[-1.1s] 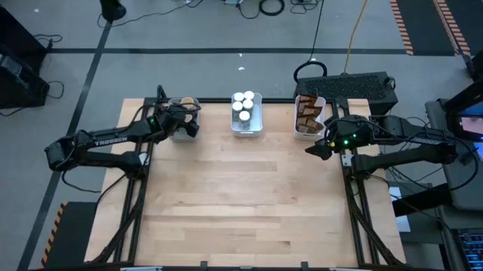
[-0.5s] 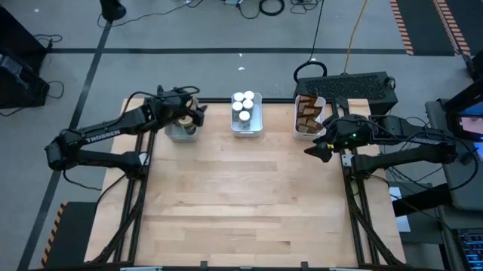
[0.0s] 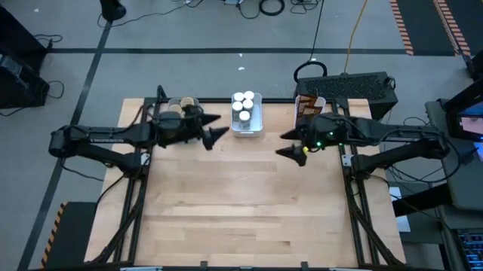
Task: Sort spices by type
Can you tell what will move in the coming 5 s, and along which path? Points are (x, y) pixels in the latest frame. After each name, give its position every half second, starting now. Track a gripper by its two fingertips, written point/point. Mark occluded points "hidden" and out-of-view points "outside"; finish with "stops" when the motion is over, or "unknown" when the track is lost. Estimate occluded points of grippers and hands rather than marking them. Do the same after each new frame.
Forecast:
robot's left gripper: (220, 115)/(229, 126) (217, 123)/(222, 136) (185, 115)/(190, 124) (169, 122)/(170, 122) (175, 133)/(175, 133) (186, 144)/(186, 145) (191, 152)/(191, 152) stops
robot's right gripper: (277, 152)/(282, 139) (273, 143)/(273, 130) (295, 132)/(295, 132) (308, 139)/(308, 139) (300, 147)/(300, 147) (295, 160)/(295, 160) (295, 162)/(295, 162) (294, 166)/(294, 166) (294, 170)/(294, 170) stops

